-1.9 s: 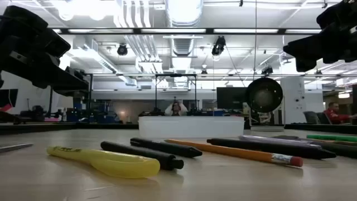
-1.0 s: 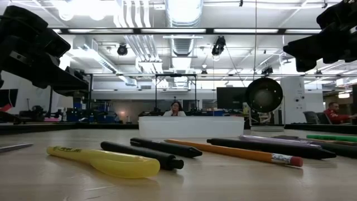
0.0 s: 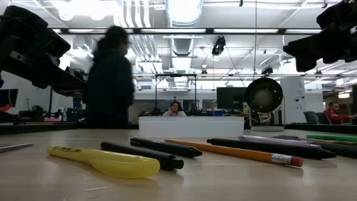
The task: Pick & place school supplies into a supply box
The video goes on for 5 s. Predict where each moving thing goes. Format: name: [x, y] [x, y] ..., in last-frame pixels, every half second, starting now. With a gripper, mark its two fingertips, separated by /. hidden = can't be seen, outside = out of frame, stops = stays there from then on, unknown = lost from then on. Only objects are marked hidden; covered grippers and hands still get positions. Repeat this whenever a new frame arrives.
robot's right gripper: [287, 47]/[284, 50] [287, 47]/[284, 50] [287, 47]/[284, 49] [286, 42]/[284, 46] [296, 5]/[292, 11] outside outside outside outside [292, 15]/[293, 19] [306, 33]/[307, 36]

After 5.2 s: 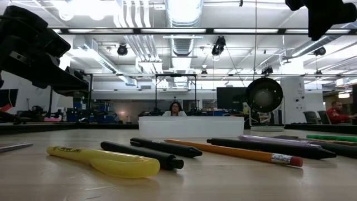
green pen: [341, 138] [341, 138] [341, 138] [341, 138] [341, 138] [341, 138] [341, 138] [341, 138] [339, 138] [336, 138] [303, 107]
robot's right gripper: [312, 38]/[315, 40] [329, 53]/[332, 54] [331, 62]/[334, 62] [330, 72]/[334, 72] [330, 94]/[333, 93] [331, 103]/[334, 103] [335, 117]/[338, 116] [336, 128]/[338, 127] [343, 146]/[346, 145] [345, 143]/[345, 143] [292, 107]/[292, 107]

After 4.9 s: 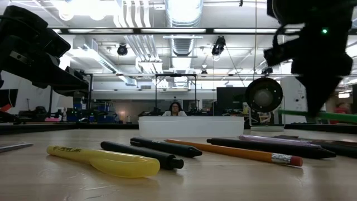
green pen: [320, 115] [257, 86] [220, 84] [197, 92] [191, 103] [187, 112] [191, 114] hidden hidden hidden hidden
robot's right gripper: [311, 116]/[311, 116] [246, 83]/[246, 83] [209, 80]/[209, 80] [190, 89]/[190, 89] [184, 100]/[184, 100] [182, 112]/[182, 112] [187, 114]/[187, 114] [187, 115]/[187, 111] [188, 109]/[188, 104] [188, 83]/[189, 81] [184, 72]/[186, 73]

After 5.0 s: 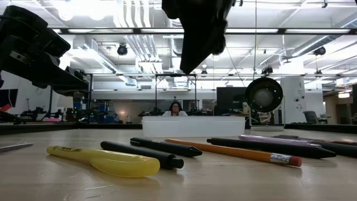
robot's right gripper: [184, 70]/[186, 72] [191, 65]/[195, 69] [227, 75]/[232, 78] [241, 88]/[247, 89] [258, 115]/[264, 114] [237, 124]/[242, 124] [249, 134]/[255, 134] [253, 140]/[259, 139] [254, 142]/[260, 142] [254, 144]/[260, 143] [251, 141]/[252, 141]

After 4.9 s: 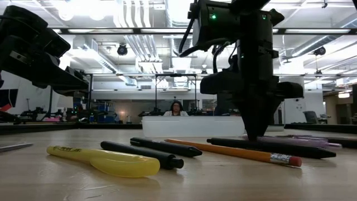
translucent purple pen: [292, 142] [251, 124] [220, 106] [206, 96] [202, 92] [198, 93] [194, 99] [194, 107] [194, 112] hidden hidden
robot's right gripper: [254, 142]/[255, 142] [216, 126]/[217, 126] [189, 95]/[189, 95] [182, 84]/[182, 84] [180, 78]/[180, 78] [181, 85]/[181, 85] [177, 95]/[177, 95] [177, 102]/[177, 102] [180, 108]/[180, 108] [178, 108]/[179, 106] [177, 106]/[177, 104]

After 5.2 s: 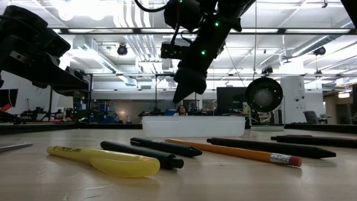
robot's right gripper: [174, 102]/[174, 101] [176, 94]/[177, 93] [177, 93]/[179, 92] [179, 84]/[181, 84] [208, 82]/[211, 83] [232, 80]/[235, 81] [232, 80]/[235, 81] [247, 80]/[248, 81] [278, 95]/[279, 95] [304, 103]/[305, 103] [324, 114]/[325, 115]

